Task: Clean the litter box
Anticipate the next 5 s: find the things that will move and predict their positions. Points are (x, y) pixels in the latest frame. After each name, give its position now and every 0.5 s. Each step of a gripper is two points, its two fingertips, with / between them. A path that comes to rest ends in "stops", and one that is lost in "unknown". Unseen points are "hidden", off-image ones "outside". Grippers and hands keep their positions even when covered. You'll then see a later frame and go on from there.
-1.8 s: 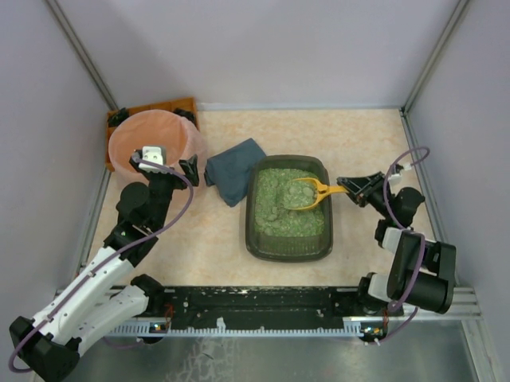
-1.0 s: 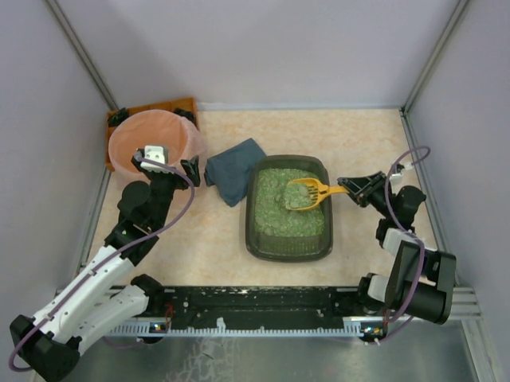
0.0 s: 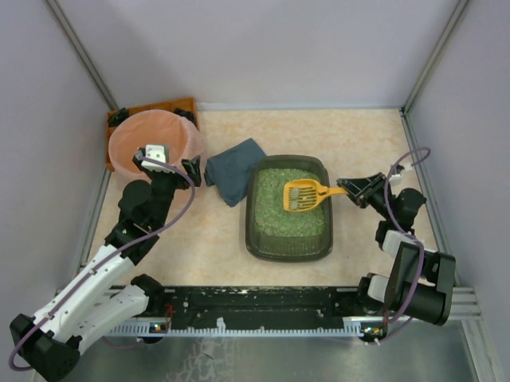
yellow litter scoop: (308, 194) (308, 193) (308, 194) (307, 194) (305, 192) (301, 185) (278, 151) (217, 123) (176, 119) (176, 125) (229, 147)
gray-green litter clump: (294, 193) (298, 190) (297, 192) (288, 196) (287, 190) (290, 187) (267, 154) (206, 129) (164, 133) hidden hidden
robot's left gripper: (168, 153)/(198, 156) (168, 153)/(199, 156) (169, 153)/(199, 156) (169, 153)/(199, 156) (169, 153)/(200, 157) (164, 154)/(195, 155) (149, 175)/(179, 176) (142, 191)/(172, 191) (141, 194)/(171, 193) (141, 194)/(171, 193) (155, 185)/(184, 188)
robot's right gripper: (339, 179)/(339, 181) (335, 179)/(335, 181) (336, 181)/(336, 183) (336, 181)/(336, 183) (337, 181)/(336, 183) (336, 178)/(336, 179) (314, 134)/(314, 136) (243, 99)/(244, 101) (189, 95)/(191, 96) (176, 99)/(179, 98) (224, 101)/(228, 100)

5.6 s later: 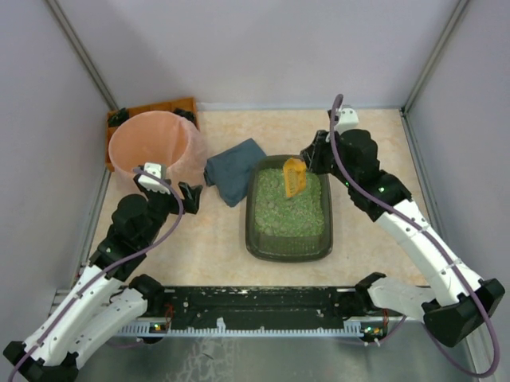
yellow litter scoop: (296, 174) (310, 188) (312, 187) (306, 188) (295, 192) (291, 196) (296, 198) (301, 197) stops
robot's left gripper: (172, 180)/(200, 185) (175, 180)/(203, 186) (177, 180)/(205, 185) (178, 180)/(206, 186) (181, 181)/(208, 187) stops
robot's right gripper: (304, 151)/(308, 151) (312, 163)/(316, 163) (313, 163)/(317, 164) (314, 168)/(318, 168) (305, 175)/(307, 176) (302, 179)/(304, 180) (315, 182)/(316, 184) (329, 182)/(329, 184) (335, 181)/(335, 183) stops

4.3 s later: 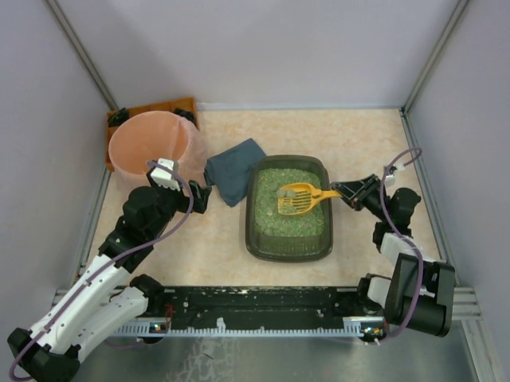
yellow litter scoop: (302, 197) (301, 196) (300, 195) (298, 195) (297, 195) (296, 196) (294, 174) (243, 143) (181, 118) (173, 125) (201, 112)
gray-green litter clump: (290, 193) (285, 193) (284, 193) (283, 193) (279, 195) (287, 192) (282, 177) (231, 152) (169, 131) hidden hidden
robot's left gripper: (183, 180)/(209, 187) (183, 180)/(209, 186) (182, 180)/(209, 186) (183, 180)/(210, 187) (183, 180)/(210, 187) (182, 180)/(209, 186) (176, 180)/(203, 183) (151, 183)/(180, 183) (136, 192)/(166, 189) (136, 192)/(166, 189) (140, 191)/(170, 190)
robot's right gripper: (334, 183)/(334, 185) (333, 182)/(333, 184) (333, 182)/(334, 184) (332, 181)/(332, 183) (330, 181)/(330, 183) (328, 182)/(328, 183) (326, 160)/(326, 162) (266, 107)/(268, 109) (195, 91)/(198, 92) (178, 104)/(181, 102) (215, 89)/(218, 87)

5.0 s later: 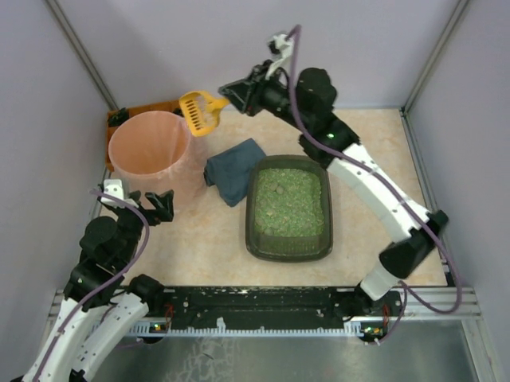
yellow litter scoop: (203, 111) (296, 156) (309, 185) (299, 187) (287, 189) (288, 193) (294, 196) (298, 192) (305, 186) (303, 187) (297, 190)
gray-green litter clump: (279, 189) (279, 189) (279, 189) (278, 189) (275, 189) (278, 191) (284, 194) (288, 189) (298, 183) (297, 193) (291, 200)
robot's left gripper: (141, 191)/(171, 190) (163, 183)/(192, 186) (166, 183)/(194, 187) (167, 183)/(194, 187) (168, 183)/(195, 187) (169, 184)/(197, 188) (170, 184)/(197, 188) (171, 183)/(198, 187) (176, 182)/(202, 186) stops
robot's right gripper: (221, 88)/(225, 86) (306, 137)/(310, 136) (315, 163)/(319, 164) (311, 166)/(314, 167) (298, 174)/(301, 176) (305, 180)/(307, 182) (318, 183)/(320, 185) (329, 181)/(330, 183) (339, 180)/(339, 182) (333, 182)/(333, 184) (332, 181)/(332, 182)

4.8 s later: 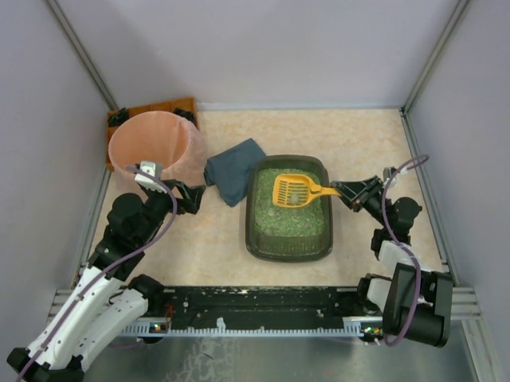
yellow litter scoop: (298, 190) (294, 191) (290, 181) (271, 147) (222, 116) (183, 117) (172, 125) (174, 127) (220, 125) (281, 152) (304, 183)
gray-green litter clump: (294, 199) (286, 201) (279, 192) (260, 159) (212, 131) (177, 133) (166, 150) hidden hidden hidden hidden
robot's left gripper: (177, 180)/(204, 185) (175, 180)/(202, 184) (170, 184)/(197, 187) (166, 187)/(193, 190) (150, 192)/(178, 193) (135, 194)/(164, 192) (135, 194)/(164, 191) (136, 194)/(165, 191) (157, 190)/(185, 193) (173, 187)/(199, 194) (179, 185)/(205, 193)
robot's right gripper: (333, 182)/(333, 183) (327, 181)/(326, 183) (326, 179)/(326, 181) (310, 132)/(311, 134) (247, 93)/(249, 96) (199, 98)/(202, 99) (176, 109)/(180, 108) (179, 109)/(183, 107) (223, 105)/(226, 103) (297, 138)/(302, 137) (312, 165)/(316, 165)

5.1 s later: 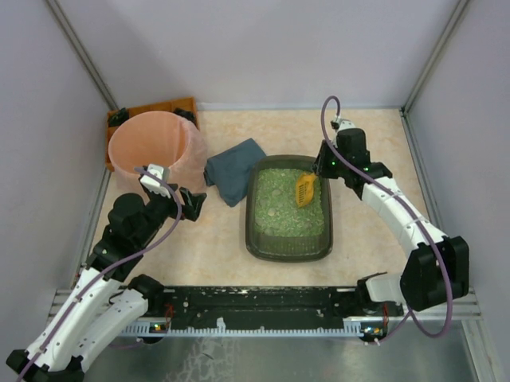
yellow litter scoop: (306, 187) (287, 189) (281, 192) (287, 193) (294, 193) (297, 192) stops
gray-green litter clump: (276, 193) (272, 191) (267, 191) (275, 190) (283, 189) (291, 186) (296, 183) (290, 186) (290, 186) (290, 192) (290, 194)
robot's right gripper: (313, 167)/(317, 167) (300, 176)/(302, 178) (294, 182)/(296, 183) (308, 185)/(309, 187) (324, 183)/(325, 185) (337, 181)/(337, 183) (331, 184)/(331, 186) (329, 184)/(330, 186) (331, 186)/(332, 188) (327, 187)/(327, 189) (327, 185)/(328, 187)

